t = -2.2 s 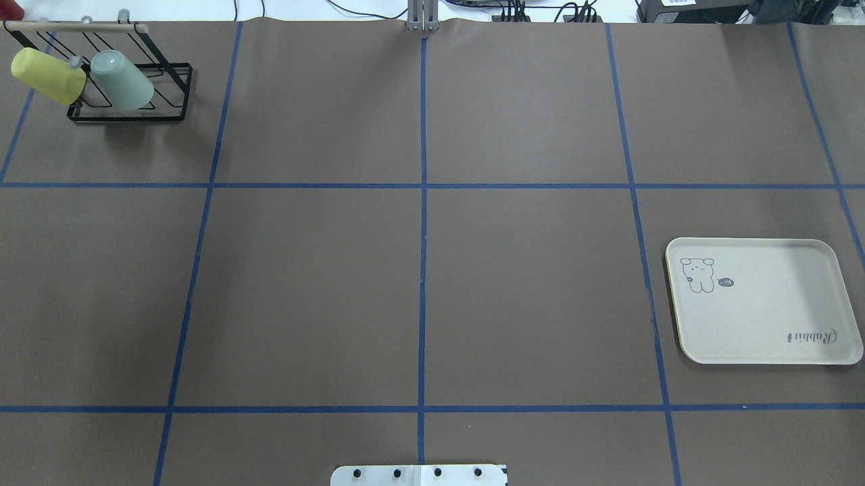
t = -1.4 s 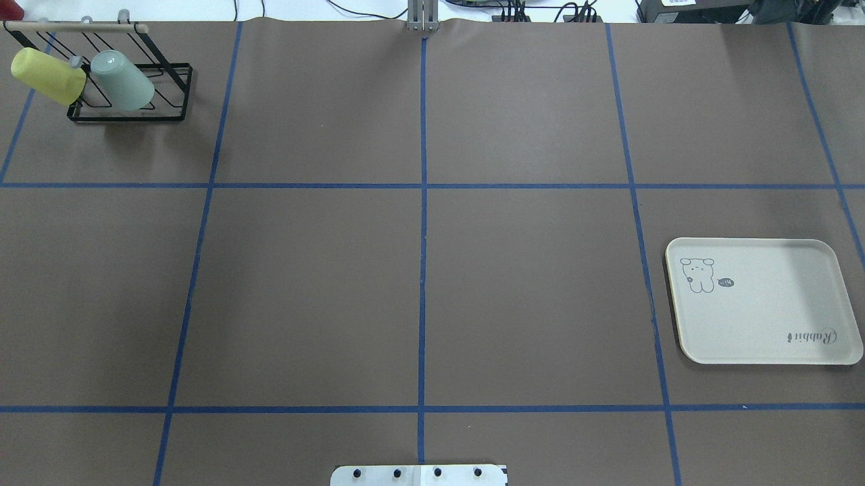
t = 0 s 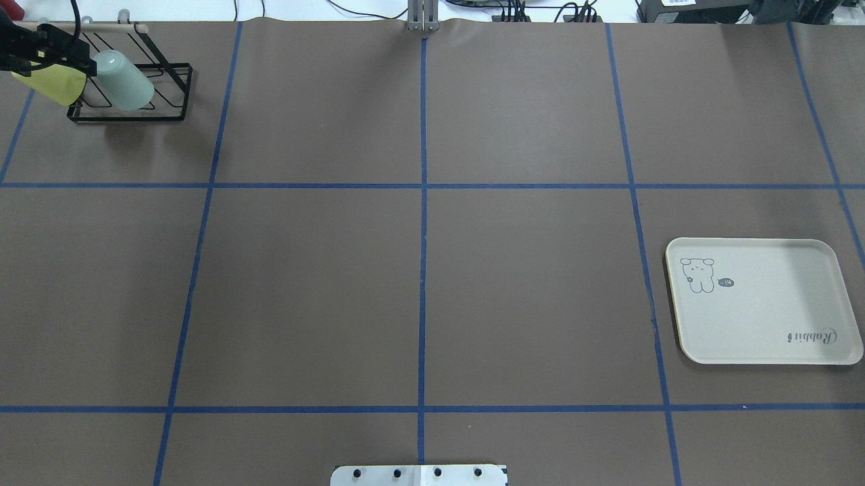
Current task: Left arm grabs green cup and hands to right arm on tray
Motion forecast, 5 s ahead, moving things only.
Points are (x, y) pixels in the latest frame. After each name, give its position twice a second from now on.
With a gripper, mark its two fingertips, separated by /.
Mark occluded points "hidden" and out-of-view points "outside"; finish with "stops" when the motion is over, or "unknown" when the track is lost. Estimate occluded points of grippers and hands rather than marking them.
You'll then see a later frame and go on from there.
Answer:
robot's left gripper: (32, 70)/(93, 70) (31, 69)/(91, 66) (39, 67)/(96, 61) (56, 74)/(112, 70) (66, 81)/(120, 75) (82, 82)/(135, 77) (91, 81)/(143, 76) (96, 81)/(147, 76) (97, 81)/(148, 77) (95, 76)/(147, 71) (90, 70)/(142, 65)

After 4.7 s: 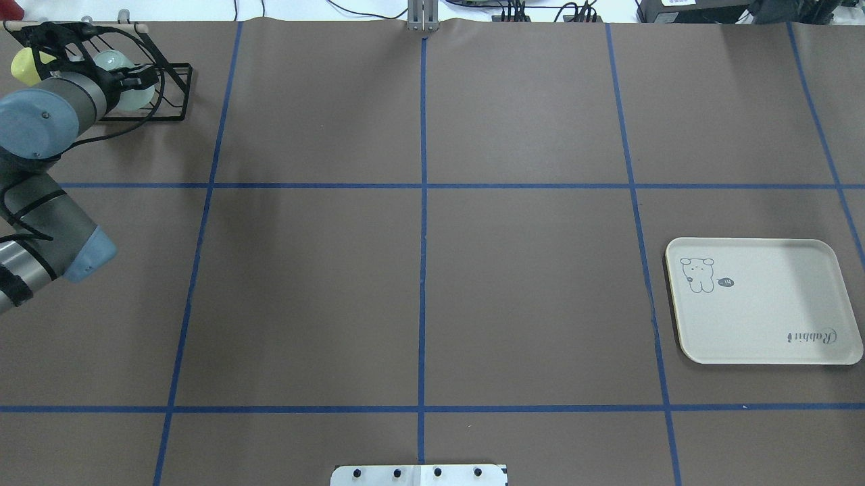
pale green cup: (123, 80) (123, 80) (123, 80) (122, 78) (115, 68) (106, 53) (96, 38) (81, 31) (78, 28) (106, 21) (143, 22)
robot's left gripper: (93, 74)/(145, 69) (88, 68)/(140, 63) (91, 66)/(138, 61) (98, 62)/(135, 59) (88, 50)/(125, 46) (84, 39)/(122, 36) (68, 19)/(107, 16) (39, 3)/(82, 2) outside outside (108, 5)/outside

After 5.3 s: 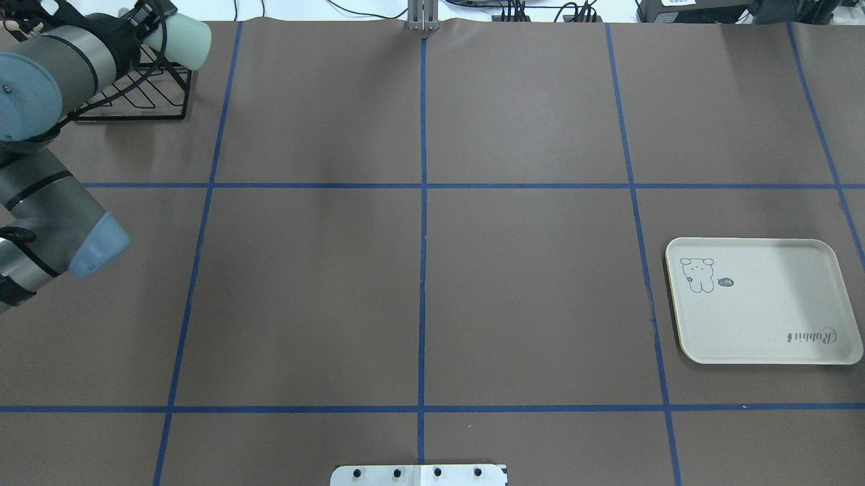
pale green cup: (178, 39) (248, 69) (322, 88) (346, 80) (350, 78) (356, 75) (366, 71) (382, 77) (397, 89) (404, 98) (408, 105)
robot's left gripper: (154, 34)/(177, 9) (226, 70)/(241, 38) (301, 94)/(308, 58) (336, 91)/(338, 50) (334, 90)/(336, 49) (338, 83)/(339, 39) (351, 87)/(352, 40) (365, 87)/(364, 36) (385, 108)/(384, 56) (389, 109)/(387, 55) (392, 115)/(390, 62)
robot's right gripper: outside outside outside outside (860, 74)/outside (734, 39)/(774, 62) (630, 36)/(666, 77) (580, 55)/(608, 100) (506, 90)/(524, 131) (490, 114)/(508, 145) (482, 126)/(497, 146)

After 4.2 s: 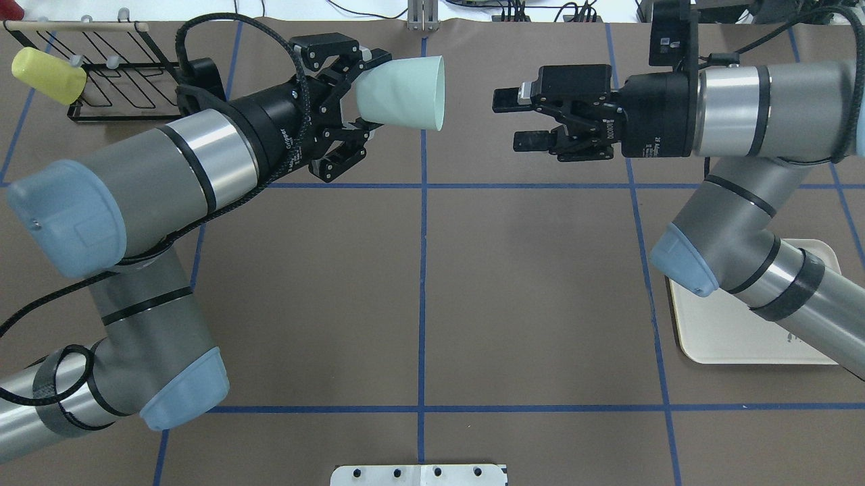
pale green cup: (401, 93) (406, 100) (410, 108) (415, 115) (426, 129) (435, 139) (442, 143) (448, 146) (450, 151) (455, 151) (465, 144)
robot's left gripper: (387, 109)/(386, 57) (389, 109)/(387, 55) (395, 121)/(394, 69) (400, 130)/(399, 79) (409, 145)/(410, 95) (421, 155)/(421, 104) (428, 158)/(427, 106) (433, 163)/(433, 111) (436, 167)/(436, 116) (436, 167)/(436, 117) (429, 181)/(430, 111)
robot's right gripper: (497, 100)/(515, 138) (488, 119)/(506, 146) (478, 128)/(494, 148) (473, 137)/(485, 152) (471, 140)/(481, 151) (472, 141)/(480, 151) (473, 144)/(481, 153) (473, 144)/(480, 152) (473, 148)/(478, 154) stops

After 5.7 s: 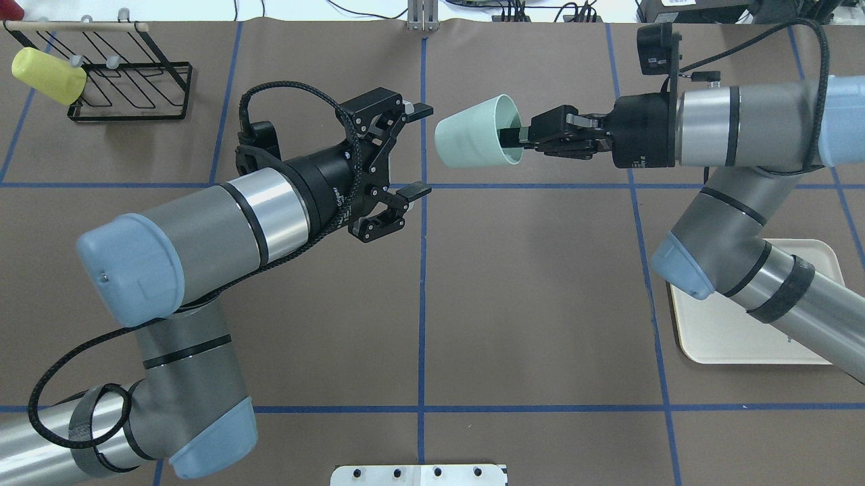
pale green cup: (478, 134) (544, 92) (638, 107) (713, 155) (750, 200) (762, 237) (775, 275) (778, 291) (777, 296) stops
robot's left gripper: (426, 181)/(428, 110) (420, 180)/(426, 112) (389, 169)/(418, 118) (335, 127)/(380, 92) (316, 115)/(363, 83) (315, 117)/(361, 85) stops
robot's right gripper: (500, 138)/(501, 139) (563, 94)/(564, 95) (660, 100)/(661, 100) (732, 150)/(733, 150) (788, 216)/(789, 215) (794, 264)/(795, 264) (790, 277)/(792, 277) (792, 288)/(794, 287) (791, 291)/(794, 289) (786, 292)/(818, 280) (801, 275)/(840, 262)

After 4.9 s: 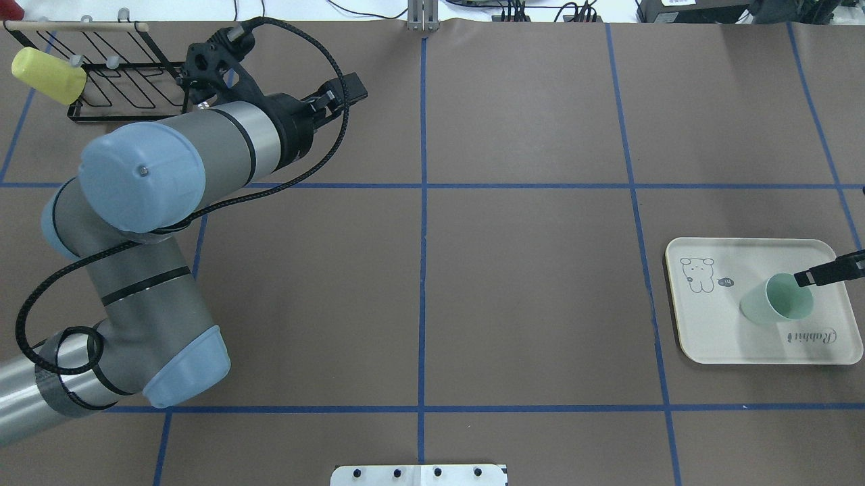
robot's left gripper: (314, 123)/(360, 91) (306, 116)/(353, 85) (258, 88)/(312, 67) (156, 70)/(215, 61) outside/(52, 97) outside outside outside outside outside outside
robot's right gripper: (796, 281)/(836, 268) (813, 236)/(854, 227) (839, 177)/outside outside outside outside outside outside outside stops

